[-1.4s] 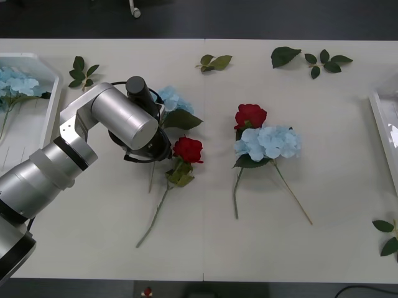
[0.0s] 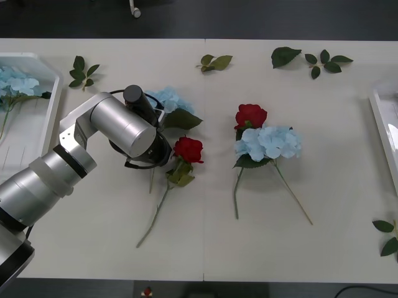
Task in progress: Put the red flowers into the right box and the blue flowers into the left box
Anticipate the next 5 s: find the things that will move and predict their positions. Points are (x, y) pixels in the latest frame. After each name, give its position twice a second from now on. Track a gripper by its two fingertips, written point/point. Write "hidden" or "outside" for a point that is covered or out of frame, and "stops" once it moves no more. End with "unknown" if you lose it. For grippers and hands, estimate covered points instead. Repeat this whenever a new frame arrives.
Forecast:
light blue hydrangea: (169, 123) (157, 101) (144, 80) (137, 67) hidden hidden (10, 91) (14, 94) (15, 96) (15, 99) (15, 101)
light blue hydrangea: (272, 158) (272, 158) (272, 158) (272, 158) (272, 158) (272, 158) (272, 158) (272, 158) (272, 158) (286, 115) (285, 66)
robot's left gripper: (161, 157)/(151, 154) (155, 158)/(155, 158) (144, 130)/(143, 130) (94, 102)/(93, 102) outside outside outside outside outside outside outside
robot's right gripper: outside (351, 107)/(374, 103) (313, 123)/(335, 117) (301, 158)/(326, 141) (275, 179)/(300, 164) (271, 174)/(296, 161) (267, 177)/(292, 164) (275, 183)/(293, 172) (278, 177)/(278, 177) (288, 149)/(288, 149) (289, 92)/(289, 92)

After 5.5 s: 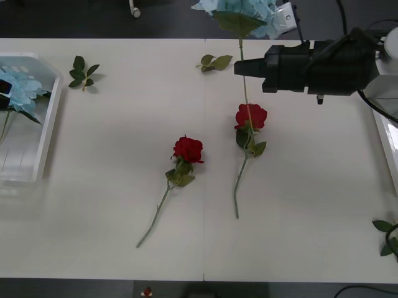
light blue hydrangea: (15, 101) (15, 101) (15, 101) (15, 101) (15, 101) (15, 102) (16, 111) (18, 115) stops
light blue hydrangea: (241, 30) (215, 16) (199, 16) (190, 15) (190, 14) (189, 17) (186, 22) (146, 19) (79, 12) (7, 2) hidden
robot's left gripper: (5, 103)/(7, 90) (55, 115)/(77, 103) (111, 115)/(126, 106) (154, 101)/(163, 92) (183, 107)/(187, 98) (194, 102)/(194, 101) (194, 101)/(194, 101) (182, 101)/(182, 101) (110, 83)/(110, 83) outside outside
robot's right gripper: (236, 65)/(236, 65) (200, 37)/(200, 37) (174, 30)/(174, 30) (169, 34)/(169, 34) (169, 33)/(169, 33) (167, 35)/(167, 35) (165, 37)/(168, 36) (160, 36)/(174, 30) (165, 54)/(178, 42) (185, 81)/(206, 79) (225, 115)/(258, 116)

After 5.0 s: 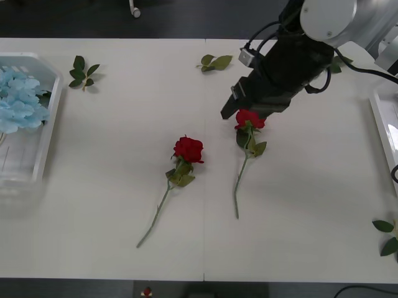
light blue hydrangea: (19, 115) (19, 115) (19, 115) (19, 118) (19, 120) (19, 122) (19, 122) stops
light blue hydrangea: hidden hidden (5, 74) (7, 79) (9, 83) (11, 87) (12, 89) stops
red rose: (249, 146) (249, 146) (249, 146) (249, 146) (249, 146) (249, 145) (252, 143) (256, 140) (303, 122) (313, 126) (313, 126)
robot's left gripper: outside outside outside outside outside outside (63, 143)/(31, 131) (125, 182)/(86, 170) (158, 191)/(123, 176) (173, 190)/(142, 177) (184, 195)/(154, 181)
robot's right gripper: (225, 115)/(258, 116) (244, 132)/(281, 127) (232, 143)/(266, 137) (226, 148)/(258, 145) (230, 148)/(261, 144) (232, 154)/(261, 149) (245, 154)/(249, 153) (253, 142)/(257, 141) (341, 92)/(345, 90) (381, 91)/(386, 88) (349, 90)/(377, 75)

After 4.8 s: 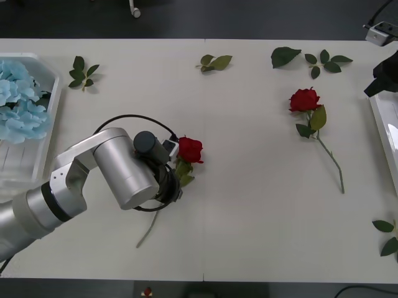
red rose: (313, 126) (313, 126) (313, 126) (313, 126) (313, 126) (313, 126) (313, 126) (313, 126) (313, 126) (313, 123) (338, 88)
red rose: (177, 177) (177, 177) (174, 166) (170, 147) (171, 118) (182, 76) (189, 42) (205, 32) (211, 39) stops
robot's left gripper: (179, 194)/(149, 180) (183, 200)/(155, 186) (173, 196)/(162, 190) (170, 180)/(169, 180) (144, 133)/(144, 133) (172, 109)/(171, 108) (187, 79)/(187, 79) (207, 65)/(207, 65) (213, 71)/(213, 71) stops
robot's right gripper: (370, 92)/(389, 80) (309, 92)/(344, 91) (291, 123)/(326, 118) (290, 147)/(322, 138) (302, 142)/(330, 127) (309, 156)/(337, 141) (314, 150)/(342, 137) (311, 150)/(334, 140) (321, 148)/(327, 145) (322, 144)/(323, 143) (342, 115)/(342, 115)

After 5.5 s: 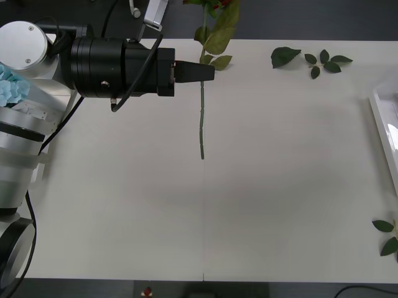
robot's right gripper: outside outside outside outside outside (373, 110)/(384, 104) (327, 131)/(331, 126) (283, 142)/(285, 136) (233, 143)/(238, 136) (168, 139)/(182, 131) (154, 130)/(160, 128)

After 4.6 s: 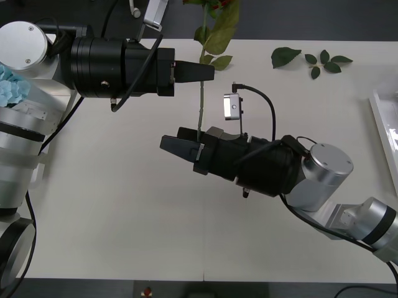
red rose: (211, 39) (218, 41) (225, 44) (238, 44) (286, 31) (355, 30) (388, 47) hidden hidden hidden hidden
robot's left gripper: (213, 71)/(213, 71) (213, 71)/(213, 71) (215, 72)/(211, 71) (216, 73)/(210, 70) (201, 83)/(193, 72) (148, 93)/(145, 67) (123, 108)/(125, 74) (117, 114)/(122, 84) stops
robot's right gripper: (160, 137)/(175, 129) (156, 130)/(159, 129) (157, 131)/(157, 131) (167, 128)/(167, 128) (226, 118)/(226, 118) (316, 126)/(317, 125) (375, 137)/(376, 137) outside outside outside outside

